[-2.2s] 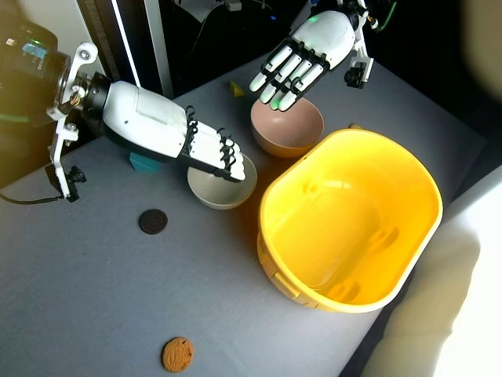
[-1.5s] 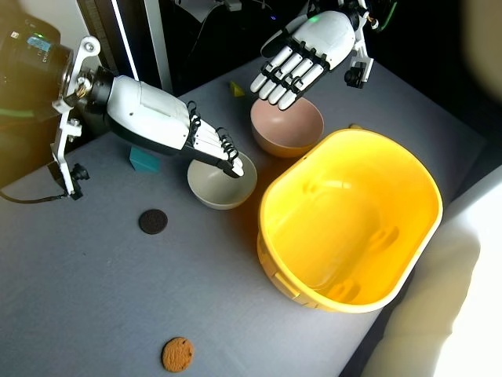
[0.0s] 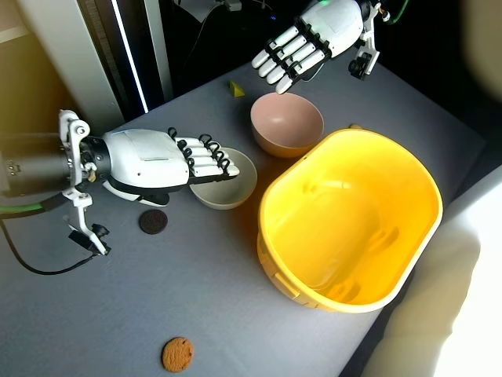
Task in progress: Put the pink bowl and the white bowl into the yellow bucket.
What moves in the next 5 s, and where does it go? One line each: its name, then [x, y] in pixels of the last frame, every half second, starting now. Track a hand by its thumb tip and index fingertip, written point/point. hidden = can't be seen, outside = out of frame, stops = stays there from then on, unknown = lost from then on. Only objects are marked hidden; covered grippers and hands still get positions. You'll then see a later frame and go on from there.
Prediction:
pink bowl: [287, 125] [287, 125] [287, 125] [287, 125] [287, 125] [287, 125] [288, 122] [291, 116] [293, 113] [290, 114] [287, 113]
white bowl: [222, 178] [222, 178] [222, 178] [222, 178] [223, 178] [224, 178] [224, 178] [221, 182] [214, 187] [208, 181] [209, 168]
left robot hand: [166, 200]/[226, 157] [175, 210]/[231, 168] [186, 212]/[238, 170] [194, 211]/[243, 168] [195, 213]/[243, 170] [195, 215]/[242, 171] [197, 208]/[234, 174] [196, 197]/[218, 179] [190, 196]/[210, 182] [184, 189]/[204, 176] [185, 176]/[206, 162]
right robot hand: [295, 78]/[255, 64] [292, 82]/[248, 75] [294, 95]/[253, 95] [305, 105]/[264, 110] [311, 111]/[271, 116] [313, 112]/[273, 118] [310, 109]/[277, 118] [306, 103]/[286, 112] [304, 97]/[288, 104] [302, 91]/[287, 97] [302, 83]/[287, 87]

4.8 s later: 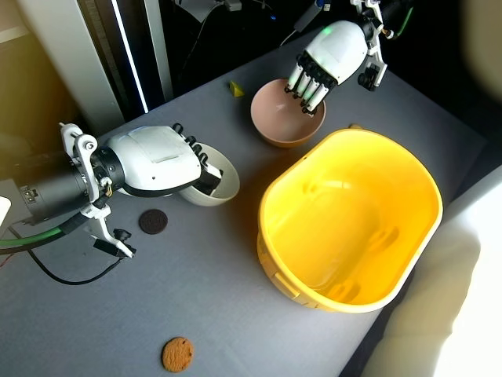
pink bowl: [288, 113] [286, 112] [287, 112] [294, 108] [300, 101] [310, 100] [332, 108] [361, 129] [374, 146] [381, 165] [381, 177]
white bowl: [205, 174] [216, 159] [221, 146] [234, 132] [257, 129] [293, 149] [317, 187] [318, 221] [321, 237] [320, 242] [322, 246]
left robot hand: [180, 181]/[201, 168] [192, 168]/[213, 153] [196, 157]/[218, 140] [208, 143]/[230, 126] [225, 143]/[251, 121] [247, 168]/[280, 135] [264, 205]/[299, 163] [270, 233]/[304, 195] [279, 242]/[312, 213] [279, 247]/[310, 221] [280, 251]/[313, 224]
right robot hand: [302, 86]/[287, 90] [301, 79]/[286, 83] [304, 75]/[288, 79] [313, 67]/[297, 70] [323, 59]/[307, 62] [337, 60]/[322, 62] [358, 63]/[343, 65] [380, 74]/[365, 75] [388, 90]/[374, 90] [392, 110]/[378, 111] [392, 116]/[381, 121]

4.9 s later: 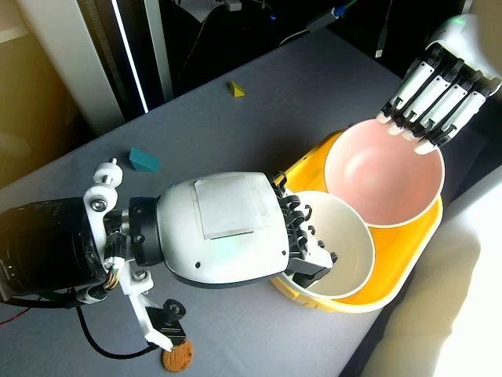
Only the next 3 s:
pink bowl: [384, 173] [368, 194] [361, 204] stops
white bowl: [321, 245] [329, 251] [318, 254] [308, 255] stops
left robot hand: [280, 251]/[311, 224] [278, 251]/[322, 223] [264, 232]/[312, 203] [235, 190]/[280, 164] [205, 144]/[244, 120] [196, 119]/[234, 92] [194, 110]/[231, 81]
right robot hand: [395, 118]/[381, 119] [380, 111]/[381, 126] [372, 104]/[377, 125] [352, 76]/[340, 97] [303, 40]/[285, 65] [275, 42]/[256, 71] [263, 51]/[249, 76]

